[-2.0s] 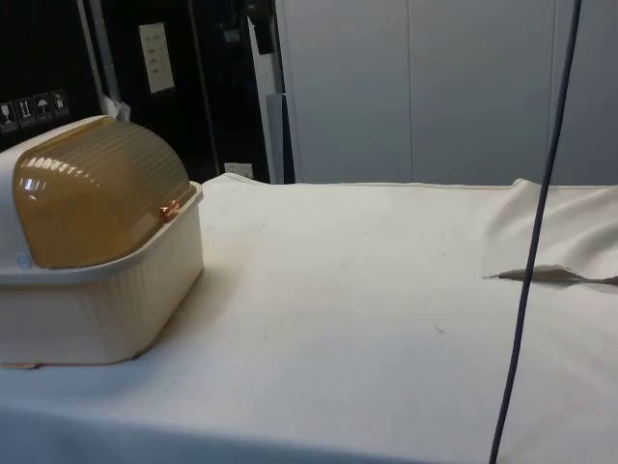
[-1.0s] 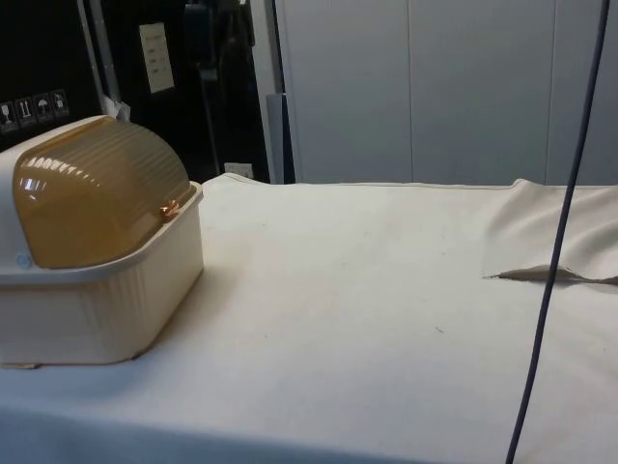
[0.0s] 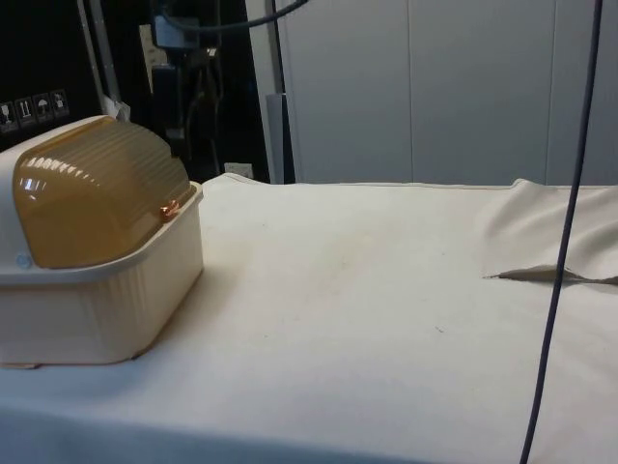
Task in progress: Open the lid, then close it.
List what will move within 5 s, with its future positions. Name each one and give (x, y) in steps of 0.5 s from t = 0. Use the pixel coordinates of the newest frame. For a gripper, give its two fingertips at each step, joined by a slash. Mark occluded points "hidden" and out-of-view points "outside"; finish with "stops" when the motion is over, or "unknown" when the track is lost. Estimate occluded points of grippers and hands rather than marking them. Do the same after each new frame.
amber translucent lid: (99, 192) (99, 192) (99, 192) (99, 192) (99, 192) (99, 192) (99, 192) (97, 191) (90, 187) (79, 181) (73, 180)
black robot gripper: (178, 157)/(205, 138) (176, 197)/(201, 173) (177, 216)/(202, 189) (187, 216)/(211, 190) (197, 215)/(209, 202) (193, 214)/(198, 208) (187, 214)/(191, 210) (179, 212)/(183, 207) (171, 201)/(175, 196) (157, 185)/(161, 181) (141, 170)/(145, 167)

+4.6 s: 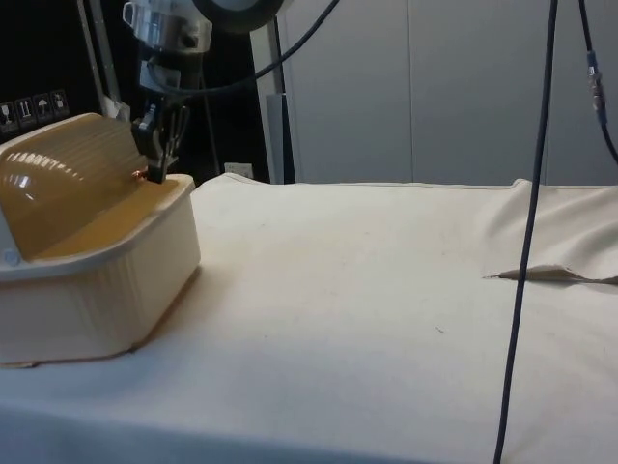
amber translucent lid: (77, 180) (72, 180) (68, 181) (60, 182) (55, 183) stops
black robot gripper: (154, 182)/(158, 178) (137, 167)/(142, 164) (120, 153)/(125, 150) (101, 137)/(106, 134) (83, 112)/(88, 110) (70, 88)/(75, 86) (64, 79)/(69, 77) (58, 70)/(64, 68) (40, 77)/(65, 70) (23, 84)/(65, 73) (25, 89)/(53, 82)

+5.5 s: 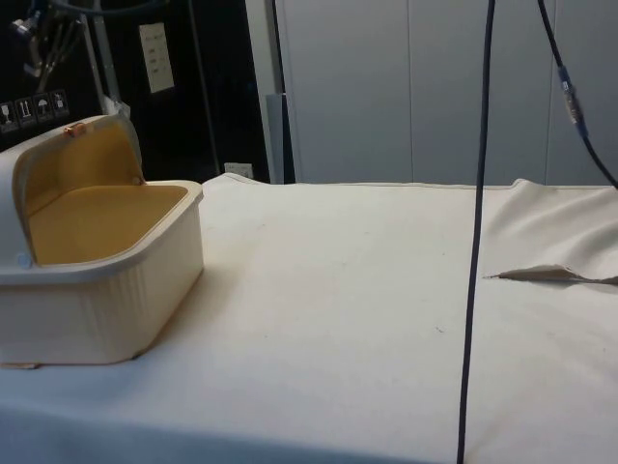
amber translucent lid: (53, 184) (53, 184) (53, 184) (54, 183) (55, 183) (58, 183) (66, 182) (74, 182) (83, 183) (92, 187) (99, 192)
black robot gripper: (33, 95)/(38, 93) (43, 118)/(47, 115) (50, 126)/(55, 123) (53, 129)/(58, 126) (56, 132)/(61, 129) (65, 136)/(70, 133) (83, 142)/(88, 139) (100, 148)/(105, 144) (121, 160)/(126, 156) (147, 179)/(152, 175) (173, 195)/(178, 190)

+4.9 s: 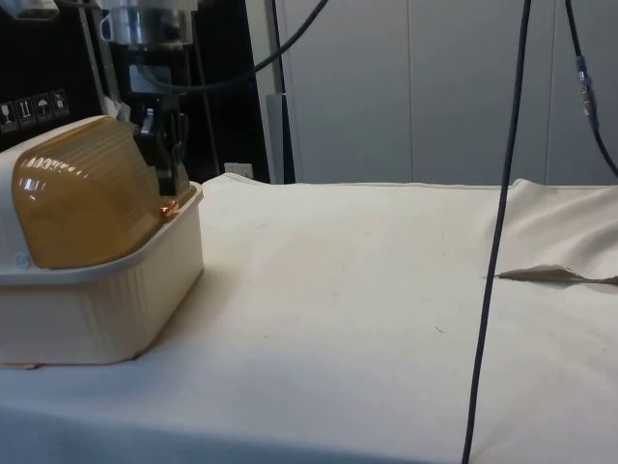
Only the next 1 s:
black robot gripper: (167, 195)/(172, 190) (199, 195)/(203, 190) (210, 198)/(214, 193)

